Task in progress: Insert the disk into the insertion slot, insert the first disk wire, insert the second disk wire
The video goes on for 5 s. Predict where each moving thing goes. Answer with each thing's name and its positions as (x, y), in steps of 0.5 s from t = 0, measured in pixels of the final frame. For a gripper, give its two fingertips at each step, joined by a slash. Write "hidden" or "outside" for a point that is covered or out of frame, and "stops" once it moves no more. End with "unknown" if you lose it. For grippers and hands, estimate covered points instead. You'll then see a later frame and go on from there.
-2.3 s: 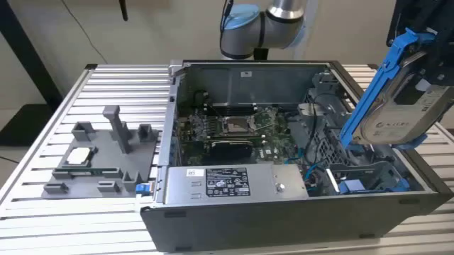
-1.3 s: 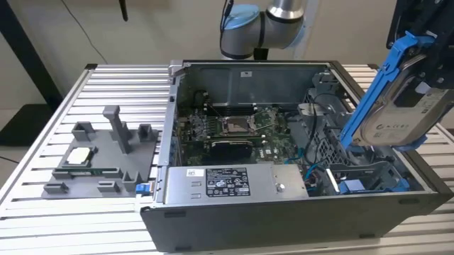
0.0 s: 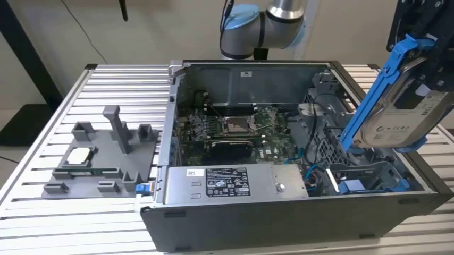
hard disk in blue caddy: (410, 99) (409, 102) (407, 105) (405, 110) (403, 115) (401, 119) (400, 122) (399, 123) (399, 123) (396, 125) (395, 126)
gripper: (391, 94)/(402, 106) (390, 96)/(402, 108) (389, 100)/(400, 112) (389, 105)/(400, 117) (387, 110)/(397, 122) (385, 115)/(396, 127) (385, 118)/(396, 130) (385, 119)/(395, 131) (384, 119)/(395, 131) (382, 121)/(392, 133) (379, 122)/(389, 135)

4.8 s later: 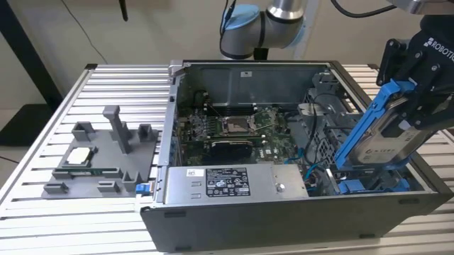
hard disk in blue caddy: (395, 126) (394, 126) (394, 128) (392, 131) (390, 134) (389, 137) (388, 139) (386, 141) (385, 144) (382, 147) (380, 150)
gripper: (380, 122)/(390, 134) (379, 123)/(388, 135) (378, 124)/(388, 136) (377, 127)/(386, 140) (375, 130)/(384, 142) (374, 133)/(383, 145) (373, 135)/(382, 147) (372, 137)/(381, 149) (370, 140)/(378, 152) (367, 144)/(375, 156) (365, 147)/(372, 159)

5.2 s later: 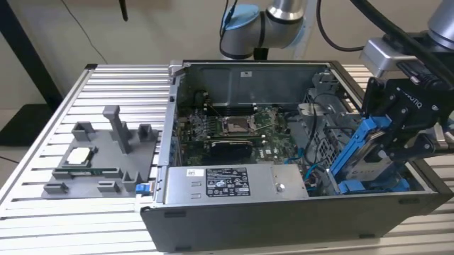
hard disk in blue caddy: (379, 151) (361, 177) (353, 188) stops
gripper: (364, 148)/(372, 160) (364, 147)/(372, 160) (364, 144)/(374, 160) (364, 141)/(375, 157) (365, 136)/(375, 152) (363, 132)/(373, 147) (361, 128)/(371, 143) (360, 125)/(369, 139) (358, 123)/(367, 137) (356, 122)/(365, 136) (355, 123)/(364, 136)

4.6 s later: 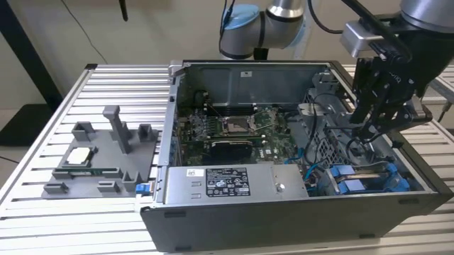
gripper: (356, 122)/(365, 136) (355, 123)/(363, 137) (354, 123)/(362, 137) (355, 125)/(361, 135) (355, 125)/(361, 135) (355, 126)/(361, 135) (354, 126)/(360, 136) (356, 129)/(358, 133) (356, 129)/(358, 133) stops

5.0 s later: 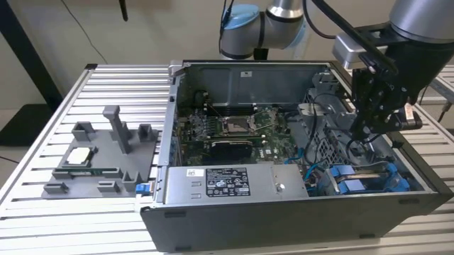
black disk wire: (343, 130) (344, 131) (345, 133) (347, 134) (348, 135) (349, 136) (350, 137) (353, 137) (355, 137) (357, 138) (359, 138)
gripper: (357, 132)/(360, 136) (359, 136)/(362, 141) (361, 140)/(364, 145) (363, 144)/(366, 149) (365, 146)/(368, 151) (367, 149)/(370, 153) (369, 150)/(372, 155) (370, 152)/(373, 157) (373, 154)/(376, 159) (376, 156)/(379, 161) (377, 159)/(380, 163)

